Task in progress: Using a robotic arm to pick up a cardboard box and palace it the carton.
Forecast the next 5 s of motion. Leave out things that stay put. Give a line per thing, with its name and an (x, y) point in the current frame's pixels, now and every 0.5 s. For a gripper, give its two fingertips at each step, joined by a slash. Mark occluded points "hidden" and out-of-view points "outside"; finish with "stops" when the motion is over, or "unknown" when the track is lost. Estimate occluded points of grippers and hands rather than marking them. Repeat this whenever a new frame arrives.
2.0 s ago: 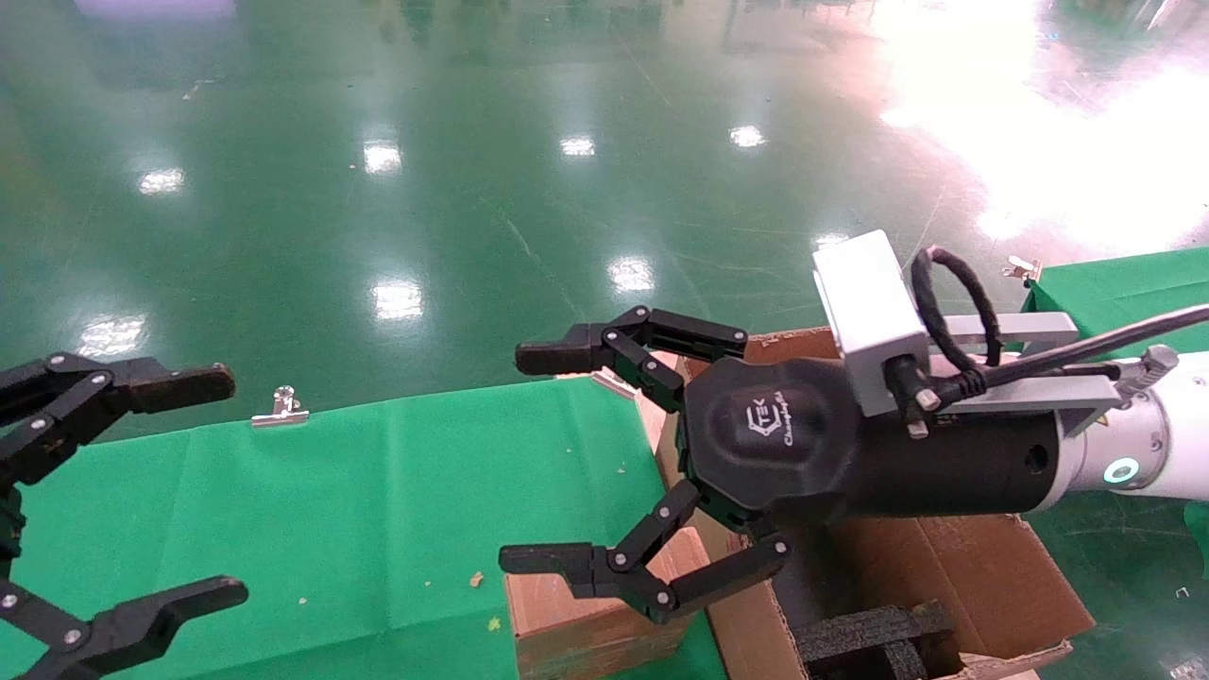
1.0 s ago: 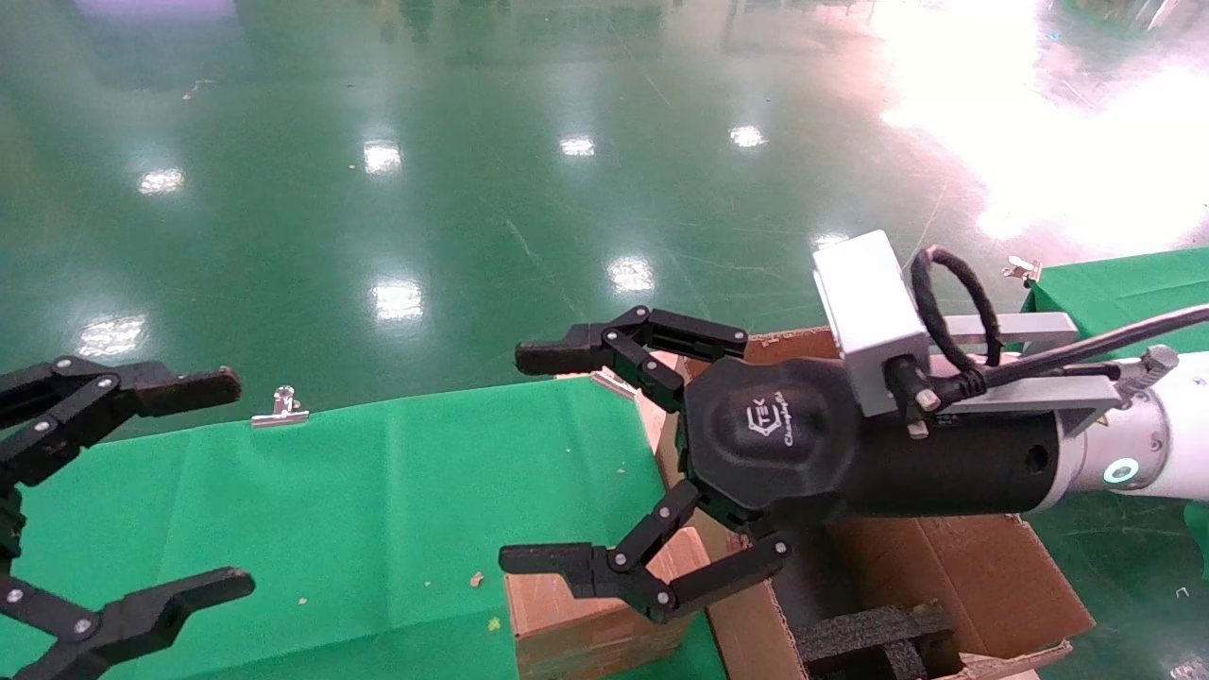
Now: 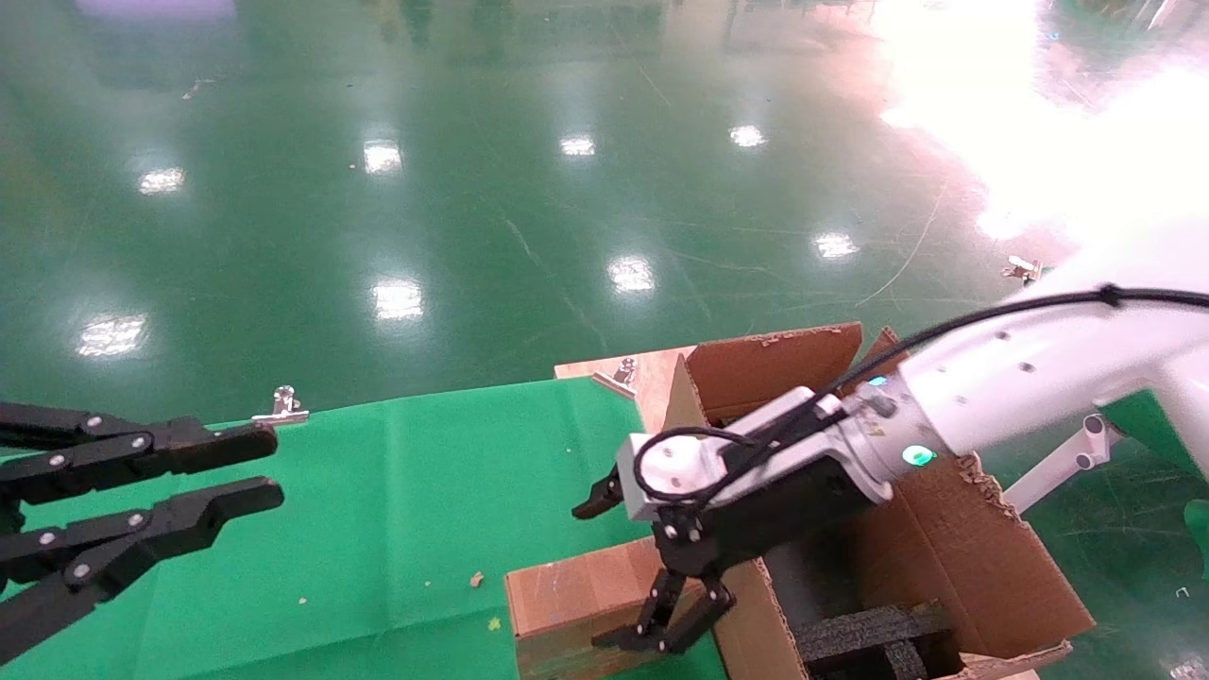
small brown cardboard box: (604, 606) (604, 606) (604, 606) (604, 606) (604, 603) (599, 582) (581, 496) (614, 396) (762, 318) (890, 327) (905, 373)
robot's left gripper: (179, 514)/(173, 448) (182, 486)/(181, 472) (182, 483)/(181, 474) (182, 495)/(178, 464) (172, 535)/(163, 433) (150, 575)/(138, 410) (140, 589)/(127, 403) stops
robot's right gripper: (591, 617)/(576, 515) (608, 605)/(580, 517) (622, 607)/(584, 526) (621, 606)/(584, 528) (612, 601)/(583, 538) (598, 588)/(584, 557) (586, 534)/(576, 510) (608, 380)/(599, 353) (765, 299)/(760, 273) (927, 320)/(925, 295) (956, 376)/(960, 356)

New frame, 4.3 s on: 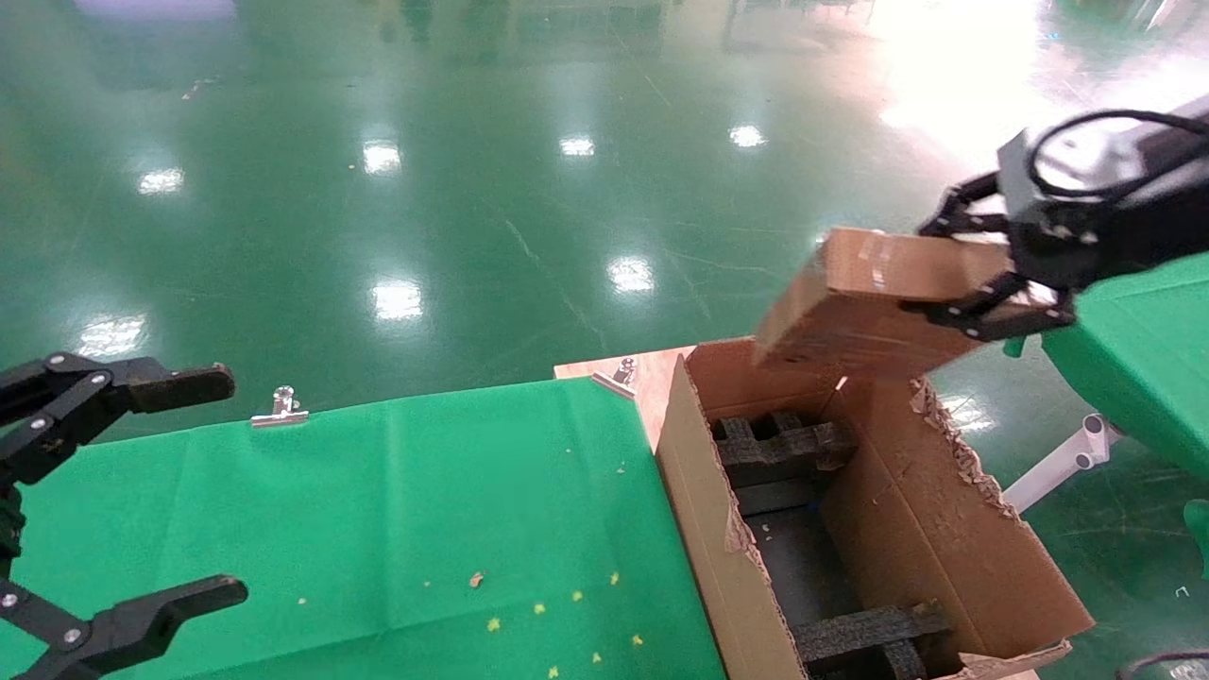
small brown cardboard box: (884, 308) (899, 354) (914, 401) (929, 448) (928, 454) (915, 485) (938, 477) (956, 465) (944, 474) (909, 476) (894, 493)
robot's right gripper: (878, 297)/(875, 271) (953, 360)/(954, 338) (953, 392)/(961, 378) (949, 409)/(959, 398) (941, 412)/(952, 404) (926, 437)/(938, 433) (957, 428)/(972, 424) (972, 422)/(988, 418) (939, 432)/(953, 428) (897, 437)/(909, 433) (883, 450)/(894, 447)

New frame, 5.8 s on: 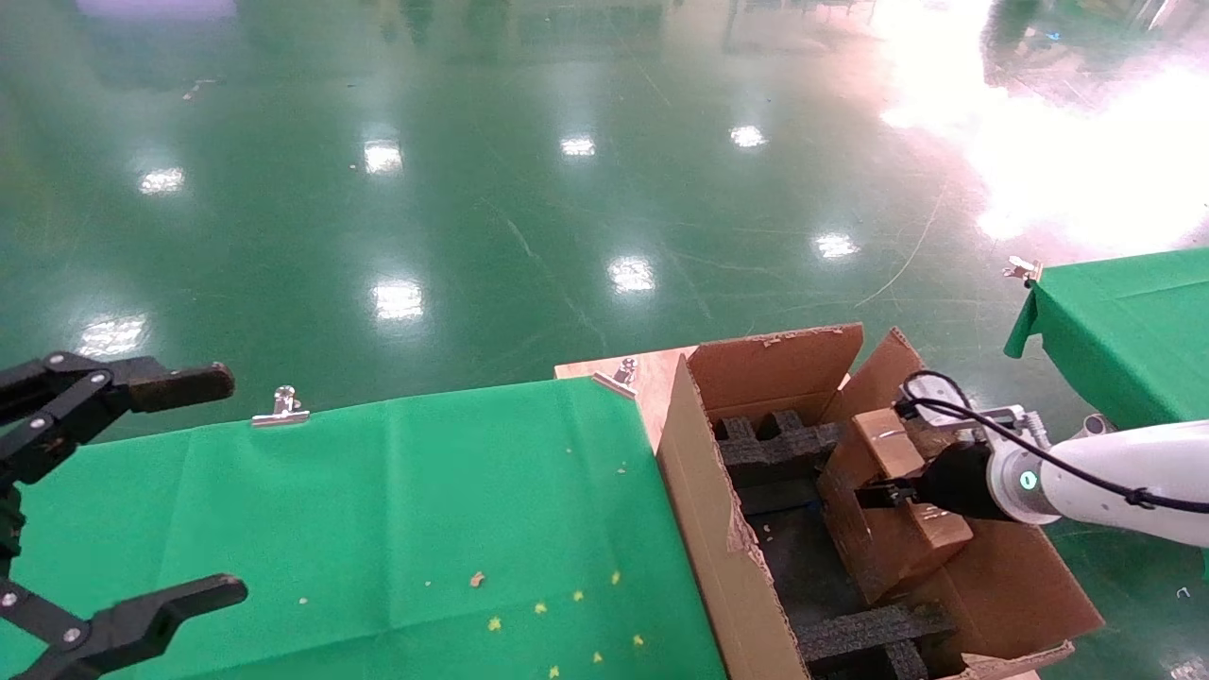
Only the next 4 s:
small brown cardboard box: (892, 506) (892, 521) (890, 523) (866, 555) stops
robot's right gripper: (877, 479)/(888, 475) (876, 498)/(886, 494) (875, 501)/(888, 496) (874, 498)/(903, 486) (835, 424)/(884, 403) (759, 330)/(817, 304) (726, 331)/(782, 304) (655, 364)/(705, 325) (578, 405)/(620, 346)

